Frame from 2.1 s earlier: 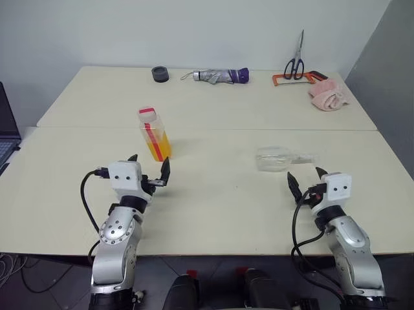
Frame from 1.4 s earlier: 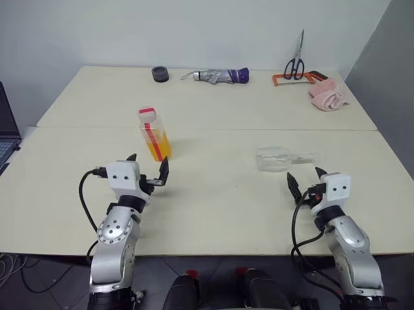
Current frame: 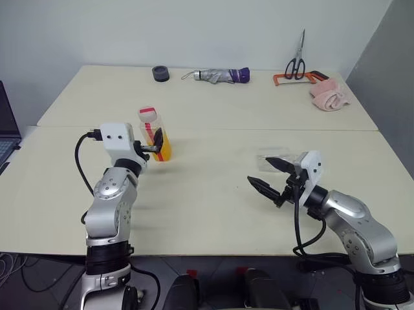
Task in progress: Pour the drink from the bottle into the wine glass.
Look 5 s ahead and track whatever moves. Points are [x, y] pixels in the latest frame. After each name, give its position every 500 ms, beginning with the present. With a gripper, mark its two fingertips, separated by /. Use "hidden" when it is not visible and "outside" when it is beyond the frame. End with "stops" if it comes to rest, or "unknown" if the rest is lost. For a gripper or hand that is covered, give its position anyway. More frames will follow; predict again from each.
clear bottle of orange drink: [155, 137] [155, 137] [155, 137] [155, 137] [157, 137] [167, 141] [202, 149] [231, 161] [235, 163] [239, 166] [241, 166]
bottle cap with red stripe: [147, 114] [147, 114] [147, 114] [147, 114] [149, 114] [160, 118] [199, 127] [233, 139] [237, 142] [242, 145] [243, 145]
left gripper: [128, 128]/[160, 127] [134, 123]/[166, 122] [137, 122]/[168, 122] [138, 123]/[169, 123] [141, 122]/[163, 121] [153, 125]/[174, 126] [194, 131]/[212, 139] [231, 140]/[244, 155] [236, 143]/[248, 160] [242, 146]/[251, 164] [244, 146]/[253, 165]
right gripper: [247, 176]/[265, 158] [243, 177]/[260, 158] [243, 177]/[260, 157] [243, 178]/[259, 158] [243, 178]/[259, 159] [242, 178]/[260, 159] [248, 174]/[267, 154] [251, 166]/[270, 146] [244, 159]/[260, 142] [236, 152]/[249, 138] [232, 150]/[246, 133]

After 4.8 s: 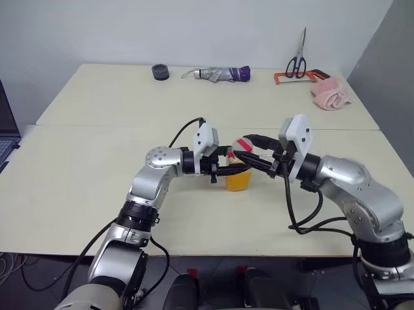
bottle cap with red stripe: [242, 146] [245, 143] [248, 141] [247, 141] [246, 148] [242, 140] [243, 138] [245, 138] [241, 142] [241, 143] [241, 139]
right gripper: [233, 151]/[243, 136] [231, 149]/[249, 130] [230, 146]/[255, 125] [230, 138]/[248, 126] [232, 153]/[239, 136] [253, 148]/[266, 125] [245, 141]/[267, 121] [230, 137]/[259, 121] [229, 144]/[244, 129] [233, 152]/[241, 132] [237, 151]/[249, 127]

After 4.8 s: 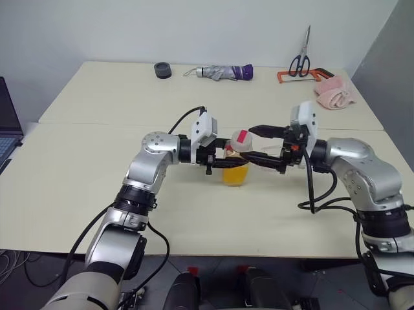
right gripper: [239, 154]/[248, 130] [234, 146]/[249, 122] [229, 138]/[250, 114] [233, 137]/[256, 114] [241, 137]/[265, 115] [250, 136]/[274, 116] [249, 137]/[273, 117] [246, 142]/[269, 121] [248, 146]/[270, 124] [236, 146]/[257, 121] [229, 144]/[250, 118]

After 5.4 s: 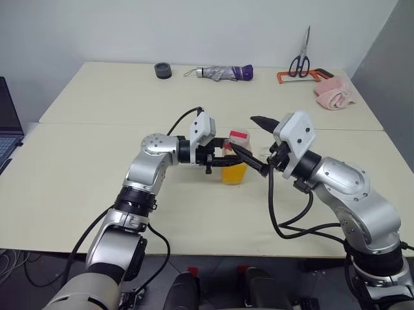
bottle cap with red stripe: [239, 138] [239, 138] [238, 138] [237, 138] [238, 139] [238, 139] [239, 139] [240, 138] [240, 137] [239, 136] [271, 137]
right gripper: [229, 143]/[250, 118] [232, 145]/[253, 121] [235, 145]/[256, 122] [237, 146]/[258, 123] [236, 148]/[256, 125] [236, 151]/[256, 128] [234, 149]/[253, 125] [230, 146]/[248, 122] [229, 143]/[244, 123] [228, 139]/[240, 125] [260, 140]/[273, 129]

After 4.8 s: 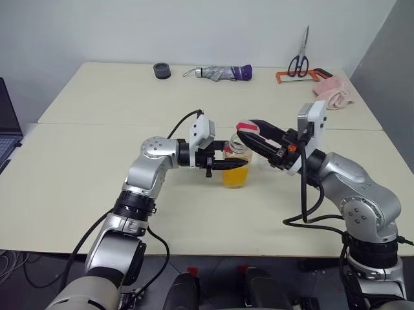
clear bottle of orange drink: [237, 161] [234, 160] [235, 158] [193, 139] [158, 125] [153, 121] [152, 121] [152, 121] [156, 121] [152, 121] [150, 121]
bottle cap with red stripe: [248, 129] [305, 150] [330, 193] hidden hidden hidden hidden hidden hidden hidden hidden
left gripper: [241, 141]/[248, 162] [237, 140]/[245, 160] [238, 138]/[246, 158] [188, 122]/[203, 133] [146, 111]/[167, 114] [139, 110]/[162, 112] [138, 115]/[166, 122] [134, 128]/[162, 135] [168, 140]/[190, 156] [192, 147]/[207, 170] [202, 154]/[214, 179]
right gripper: [237, 132]/[249, 120] [294, 152]/[309, 143] [319, 190]/[339, 186] [260, 177]/[278, 159] [216, 166]/[232, 142] [207, 165]/[223, 141] [208, 167]/[224, 143] [223, 183]/[238, 157] [263, 185]/[281, 159] [294, 178]/[308, 158] [298, 167]/[305, 153]

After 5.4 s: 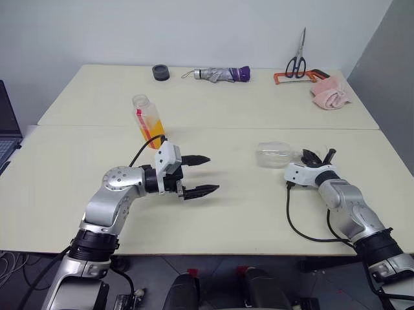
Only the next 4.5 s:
clear bottle of orange drink: [149, 122] [150, 121] [149, 122] [143, 123] [139, 125] [140, 124] [142, 124] [148, 122] stops
bottle cap with red stripe: hidden [331, 193] [328, 192] [324, 190] [321, 189] [322, 189] [323, 190] [327, 192] [331, 194] [331, 194]
clear wine glass: [286, 156] [251, 134] [232, 126] [224, 129] [213, 132] [214, 133] [216, 134] [221, 133] stops
left gripper: [211, 160]/[220, 186] [191, 149]/[207, 171] [181, 141]/[200, 160] [177, 135]/[197, 155] [173, 133]/[193, 152] [171, 127]/[191, 146] [169, 121]/[190, 140] [169, 118]/[190, 138] [165, 133]/[187, 149] [142, 137]/[168, 146]
right gripper: [301, 158]/[303, 150] [256, 144]/[259, 139] [230, 140]/[235, 137] [221, 144]/[226, 141] [208, 149]/[215, 145] [205, 154]/[218, 146] [202, 159]/[220, 146] [209, 163]/[227, 149] [219, 180]/[235, 162] [225, 189]/[241, 168]

